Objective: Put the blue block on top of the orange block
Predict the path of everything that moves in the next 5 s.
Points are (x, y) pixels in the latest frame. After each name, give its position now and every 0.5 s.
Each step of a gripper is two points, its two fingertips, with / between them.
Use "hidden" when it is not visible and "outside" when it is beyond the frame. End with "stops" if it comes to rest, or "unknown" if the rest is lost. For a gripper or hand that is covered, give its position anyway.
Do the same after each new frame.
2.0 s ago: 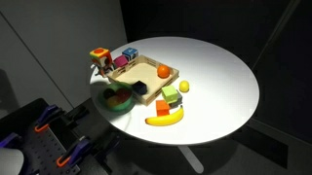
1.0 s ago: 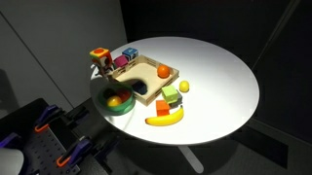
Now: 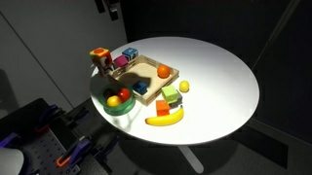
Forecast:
gripper: (114, 21)/(103, 14) (122, 35)/(111, 30) (123, 40)/(112, 35) (124, 42)/(113, 37) (131, 54)/(119, 48) (140, 61)/(127, 55) (144, 71)/(131, 64) (146, 77)/(132, 71) (146, 81)/(133, 74) stops

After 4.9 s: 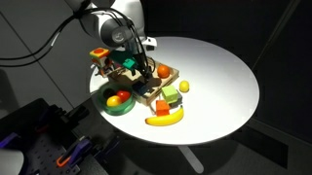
dark blue block: (139, 88) (139, 88) (139, 88) (140, 86) (140, 82) (141, 79) (143, 74) (147, 74) (150, 80) (151, 86) (151, 90)
gripper: (146, 83)/(134, 76) (146, 85)/(135, 78) (146, 87)/(134, 80) (144, 89)/(136, 84) (145, 86)/(139, 81) (146, 79)/(139, 74) (148, 73)/(142, 67) (154, 74)/(148, 69) (156, 81)/(150, 74) (157, 87)/(151, 80) (156, 91)/(150, 85)

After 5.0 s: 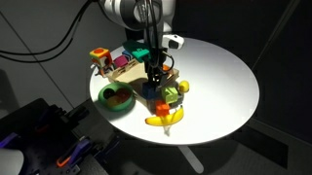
dark blue block: (151, 90) (154, 91) (158, 91) (160, 93) (161, 96) stops
light green block: (170, 94) (171, 94) (173, 94) stops
gripper: (156, 91)/(150, 85) (160, 92)/(154, 85) (163, 92)/(157, 86) (166, 93)/(160, 86) (168, 96)/(161, 90) (170, 98)/(160, 87) (171, 93)/(160, 82) (166, 82)/(154, 73) (156, 78)/(144, 70) (147, 78)/(134, 70) (136, 78)/(123, 70)

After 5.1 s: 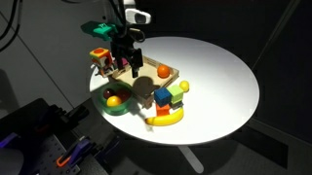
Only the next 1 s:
gripper: (135, 78)/(121, 70) (122, 75)/(108, 68) (116, 73)/(100, 66)

